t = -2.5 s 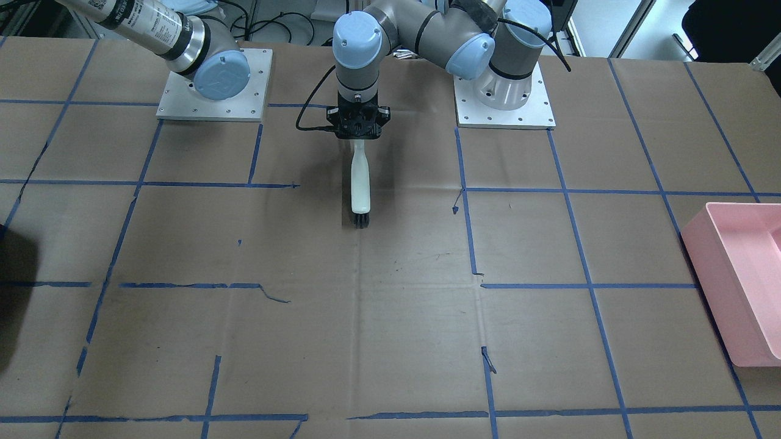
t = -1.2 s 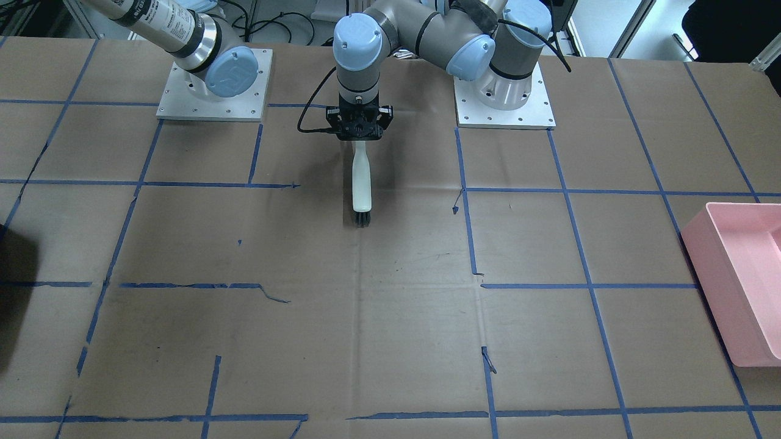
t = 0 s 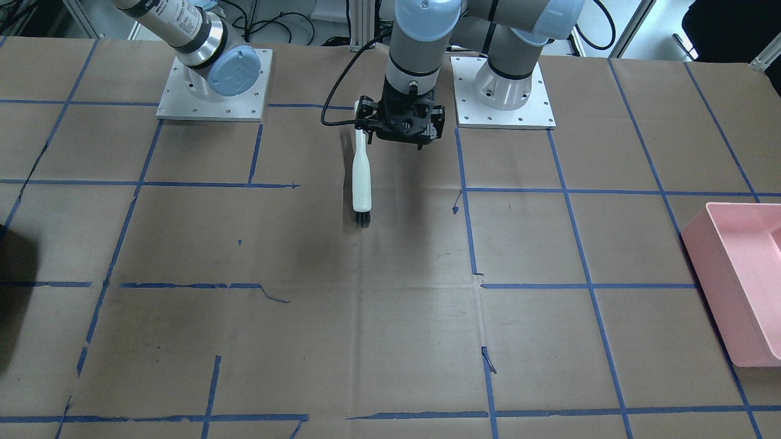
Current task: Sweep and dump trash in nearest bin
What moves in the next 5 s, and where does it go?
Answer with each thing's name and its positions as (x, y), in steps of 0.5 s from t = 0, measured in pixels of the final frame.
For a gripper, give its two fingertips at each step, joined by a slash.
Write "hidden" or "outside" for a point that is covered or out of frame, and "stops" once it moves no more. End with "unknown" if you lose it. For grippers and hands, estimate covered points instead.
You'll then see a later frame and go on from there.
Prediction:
pale green dustpan: hidden hidden hidden hidden hidden hidden hidden hidden (4, 255) (83, 288) (190, 332)
robot's left gripper: (415, 147)/(370, 142) (484, 144)/(435, 140) (551, 146)/(498, 145) (563, 148)/(510, 149) (557, 144)/(503, 143) (554, 141)/(501, 141) (554, 136)/(500, 136) (557, 131)/(503, 131) stops
robot's right gripper: outside outside outside outside outside outside outside outside outside outside (127, 288)/(103, 302)

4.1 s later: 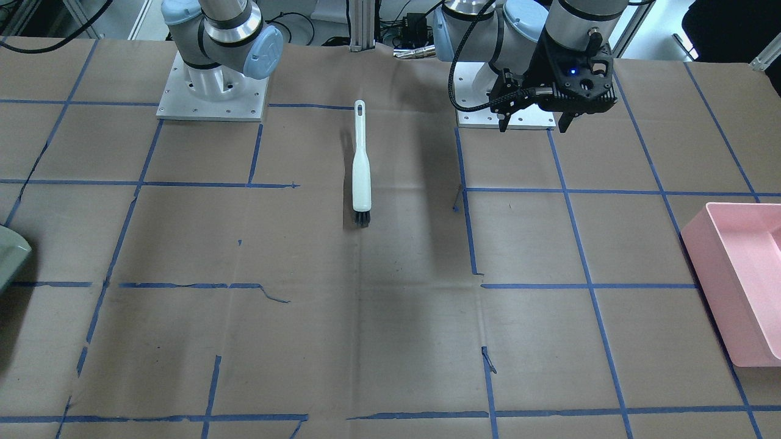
pale green dustpan: (4, 255) (111, 299) (217, 343) (296, 363) (336, 357) (354, 350) (358, 349) stops
robot's right gripper: outside outside (169, 290)/(146, 302) (284, 288)/(264, 295) (331, 276)/(312, 280) (356, 273)/(339, 275) (361, 276)/(345, 277) (368, 279)/(352, 279) (367, 281)/(350, 281) (378, 276)/(331, 277) (343, 244)/(291, 245)

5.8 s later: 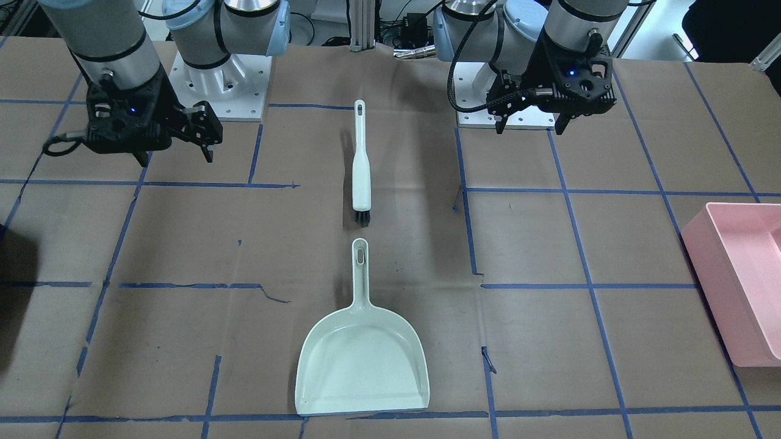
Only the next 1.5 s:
robot's right gripper: (209, 160)/(149, 163) (194, 155)/(132, 158) (212, 166)/(150, 170) (212, 168)/(150, 173)

